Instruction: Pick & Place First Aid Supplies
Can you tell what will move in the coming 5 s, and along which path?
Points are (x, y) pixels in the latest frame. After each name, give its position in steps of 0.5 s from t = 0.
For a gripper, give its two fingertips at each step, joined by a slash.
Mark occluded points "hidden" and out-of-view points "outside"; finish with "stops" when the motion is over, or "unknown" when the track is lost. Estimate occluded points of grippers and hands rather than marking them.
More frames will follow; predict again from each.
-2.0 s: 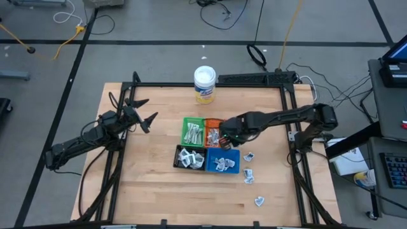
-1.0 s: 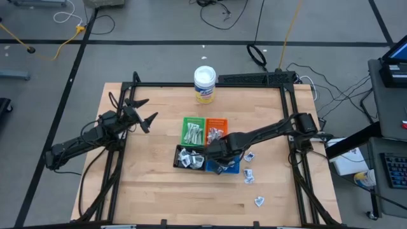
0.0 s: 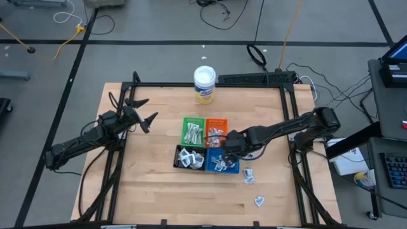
robot's right gripper: (230, 156)/(238, 150) (244, 155)/(252, 150) (246, 158)/(253, 152) (249, 158)/(252, 154) (252, 157)/(252, 157) (256, 155)/(256, 155) (242, 158)/(242, 158) (225, 159)/(225, 159) (226, 159)/(226, 159) (224, 161)/(229, 156) (229, 166)/(234, 160)

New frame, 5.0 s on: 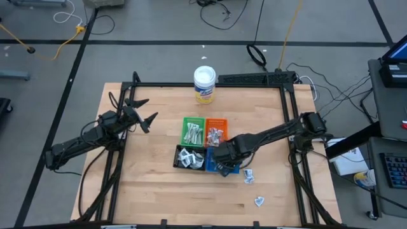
small white sachet: (248, 173) (248, 173) hidden hidden hidden hidden hidden hidden hidden hidden (219, 162)
robot's right gripper: (229, 166)/(234, 160) (242, 170)/(248, 165) (244, 175)/(249, 170) (242, 176)/(246, 172) (248, 171)/(248, 171) (251, 162)/(251, 162) (228, 159)/(228, 159) (221, 161)/(221, 161) (216, 164)/(219, 160) (222, 169)/(223, 159) (235, 175)/(233, 165)

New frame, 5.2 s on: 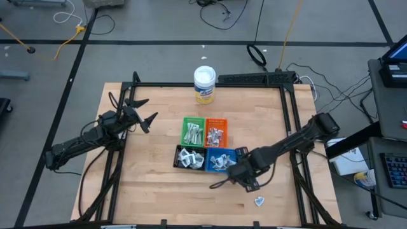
robot's right gripper: (242, 177)/(239, 166) (250, 182)/(246, 172) (249, 185)/(246, 176) (249, 181)/(248, 180) (251, 177)/(251, 177) (240, 167)/(240, 167) (223, 162)/(223, 162) (224, 166)/(223, 164) (225, 162)/(229, 154) (232, 163)/(239, 160) (245, 184)/(253, 184)

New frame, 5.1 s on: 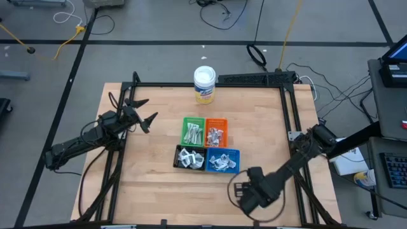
robot's right gripper: (248, 188)/(256, 187) (250, 200)/(257, 199) (253, 202)/(258, 201) (255, 203)/(260, 201) (257, 200)/(257, 200) (262, 182)/(262, 182) (255, 167)/(255, 167) (226, 158)/(226, 158) (222, 157)/(222, 157) (219, 155)/(224, 154) (208, 141)/(215, 132)

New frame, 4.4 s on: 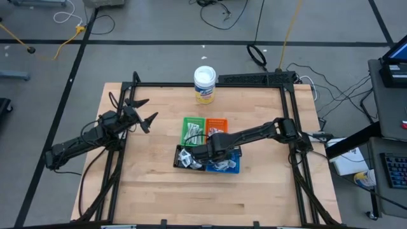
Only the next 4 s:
robot's right gripper: (220, 156)/(223, 155) (209, 143)/(216, 136) (229, 127)/(233, 117) (248, 117)/(253, 108) (254, 113)/(260, 105) (257, 112)/(262, 106) (262, 108)/(266, 102) stops

